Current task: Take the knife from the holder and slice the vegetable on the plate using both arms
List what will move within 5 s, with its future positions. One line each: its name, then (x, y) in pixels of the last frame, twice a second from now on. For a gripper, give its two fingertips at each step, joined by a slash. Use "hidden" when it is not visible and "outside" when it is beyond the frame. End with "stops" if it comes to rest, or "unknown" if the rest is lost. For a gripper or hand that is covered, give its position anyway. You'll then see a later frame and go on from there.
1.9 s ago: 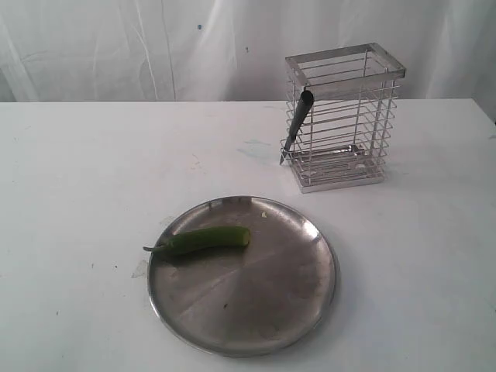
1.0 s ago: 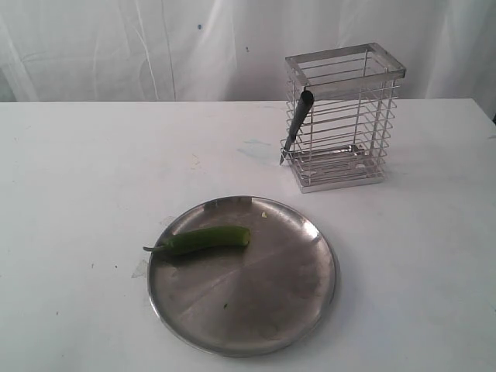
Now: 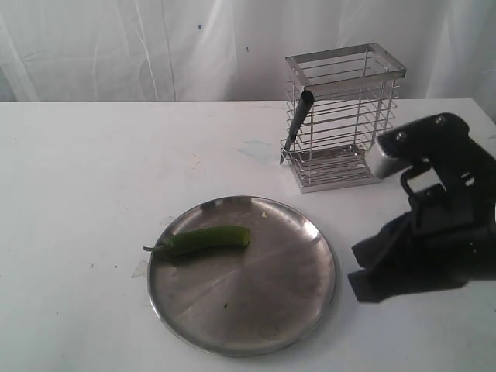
black knife: (297, 126) (297, 126) (297, 126) (295, 125) (294, 125) (305, 137) (324, 153) (344, 184) (338, 225) (313, 216) (288, 206)
robot's right gripper: (358, 259)/(361, 258) (306, 95)/(341, 82) (287, 108)/(316, 98) (285, 118)/(313, 109) (290, 111)/(303, 107) (301, 99)/(314, 94) (328, 67)/(343, 62) (379, 191)/(396, 180) (357, 236)/(373, 225) (294, 227)/(309, 215) (290, 218)/(306, 206)

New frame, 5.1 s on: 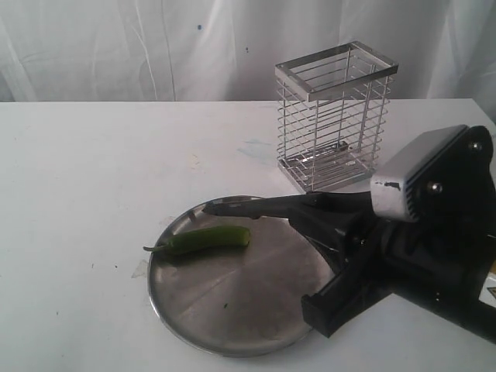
black knife: (288, 206) (293, 204) (295, 212) (282, 185) (250, 116) (217, 85) (174, 164) (158, 184) (146, 193) (183, 213) (232, 236)
robot's left gripper: outside outside outside outside (4, 254)/(6, 253) (142, 184)/(144, 184) (145, 165)/(148, 165) (149, 174)/(151, 174) (158, 181)/(160, 182) (162, 196)/(164, 197) (146, 198)/(166, 206)
robot's right gripper: (290, 217)/(306, 206) (294, 218)/(310, 207) (294, 223)/(310, 212) (280, 230)/(296, 215) (246, 127)/(266, 112) (203, 98)/(226, 83) (182, 192)/(200, 176) (192, 244)/(209, 226) (196, 290)/(211, 272) (221, 290)/(238, 283) (281, 317)/(297, 312)

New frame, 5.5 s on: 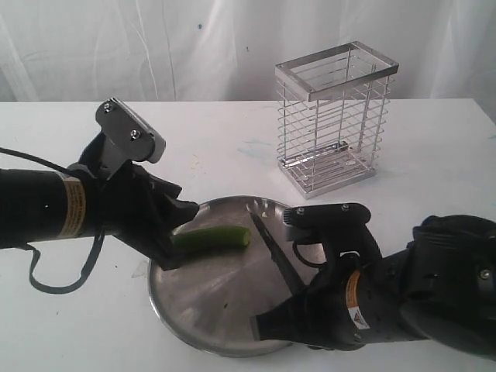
black knife: (281, 260) (275, 264) (269, 266) (265, 264) (265, 270) (265, 270) (265, 273) (264, 280) (264, 280) (266, 279) (272, 277)
robot's left gripper: (183, 196)/(205, 214) (184, 204)/(206, 222) (184, 204)/(206, 222) (184, 204)/(206, 222) (187, 204)/(210, 220) (237, 206)/(239, 207) (259, 211)/(261, 212) (258, 234)/(260, 235) (227, 208)/(229, 210) (231, 234)/(233, 235) (235, 223)/(237, 225)
robot's right gripper: (294, 323)/(311, 320) (284, 335)/(301, 331) (283, 332)/(299, 328) (282, 332)/(298, 328) (283, 341)/(299, 336) (283, 341)/(299, 336) (283, 341)/(299, 336) (285, 347)/(301, 342) (285, 347)/(300, 341) (285, 347)/(300, 341) (297, 359)/(313, 353)

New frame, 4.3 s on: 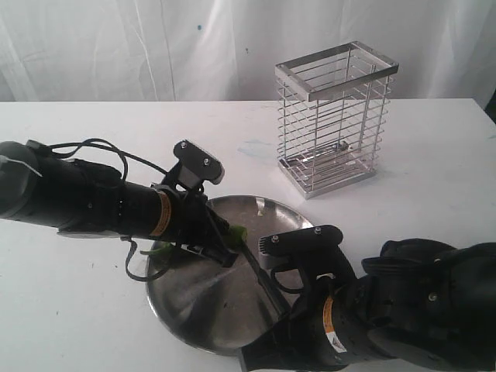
black knife: (264, 280) (270, 278) (274, 275) (278, 268) (275, 252) (267, 254) (246, 243) (236, 248) (232, 248) stops
round steel plate: (240, 276) (246, 273) (247, 273) (247, 273) (243, 273) (226, 273) stops
green chili pepper: (200, 241) (205, 236) (206, 236) (206, 236) (200, 237) (178, 238) (176, 239) (175, 240) (174, 241) (173, 241) (179, 246)
robot's left gripper: (229, 229)/(231, 230) (234, 226)/(236, 227) (234, 223)/(236, 225) (232, 230)/(234, 231) (232, 227)/(234, 229) (207, 217)/(209, 218) (184, 191)/(186, 193) (182, 191)/(185, 192) (182, 191)/(184, 192) (179, 198)/(181, 200) (178, 204)/(181, 205)
robot's right gripper: (285, 347)/(300, 341) (292, 351)/(307, 345) (299, 359)/(315, 353) (311, 330)/(326, 322) (304, 321)/(318, 314) (293, 313)/(307, 306) (269, 309)/(284, 301) (260, 315)/(275, 308) (260, 323)/(275, 316) (249, 316)/(264, 310) (253, 317)/(268, 311)

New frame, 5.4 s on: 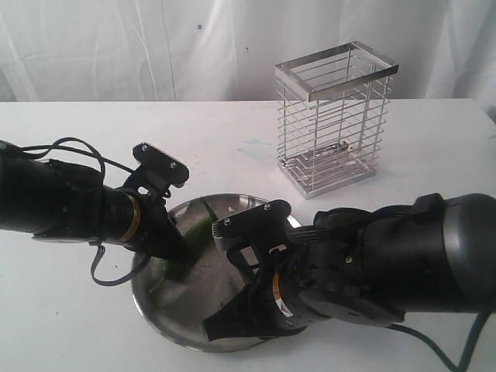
black knife: (233, 250) (235, 256) (241, 250) (246, 245) (242, 240) (237, 233) (237, 239) (240, 242) (239, 248) (236, 261) (226, 277)
green chili pepper: (184, 250) (188, 251) (189, 254) (189, 256) (189, 256) (189, 257) (190, 257) (191, 257) (185, 265) (177, 276) (174, 274)
robot's left gripper: (171, 230)/(182, 236) (174, 240)/(186, 246) (174, 240)/(186, 246) (174, 240)/(186, 246) (174, 240)/(186, 246) (174, 240)/(186, 246) (174, 240)/(186, 246) (173, 244)/(184, 250) stops
robot's right gripper: (253, 317)/(268, 311) (265, 332)/(279, 324) (302, 303)/(312, 291) (301, 309)/(311, 297) (300, 302)/(310, 289) (297, 302)/(308, 289) (299, 311)/(308, 298) (305, 300)/(313, 287) (311, 311)/(320, 297) (318, 340)/(327, 326) (316, 368)/(326, 353)

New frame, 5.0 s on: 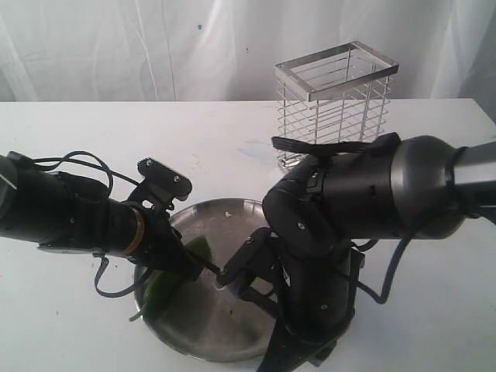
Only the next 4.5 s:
black knife: (226, 277) (219, 273) (215, 267) (216, 260) (219, 248) (216, 231) (220, 232) (237, 243) (258, 243) (245, 236)
round steel plate: (229, 279) (227, 277) (224, 275) (224, 272) (224, 265) stops
green chili pepper: (174, 274) (171, 271) (170, 273) (173, 271) (179, 258) (175, 256) stops
robot's left gripper: (172, 244)/(187, 251) (168, 244)/(183, 250) (149, 225)/(165, 231) (140, 214)/(156, 220) (149, 226)/(165, 232) (148, 190)/(165, 194) (164, 187)/(181, 191) (147, 158)/(167, 167) (161, 208)/(174, 232) (172, 221)/(184, 258)
robot's right gripper: (316, 368)/(326, 353) (305, 366)/(314, 352) (300, 342)/(309, 328) (309, 331)/(317, 317) (305, 318)/(313, 304) (285, 299)/(296, 286) (274, 304)/(286, 291) (288, 297)/(299, 283) (329, 285)/(336, 268) (322, 283)/(328, 265)

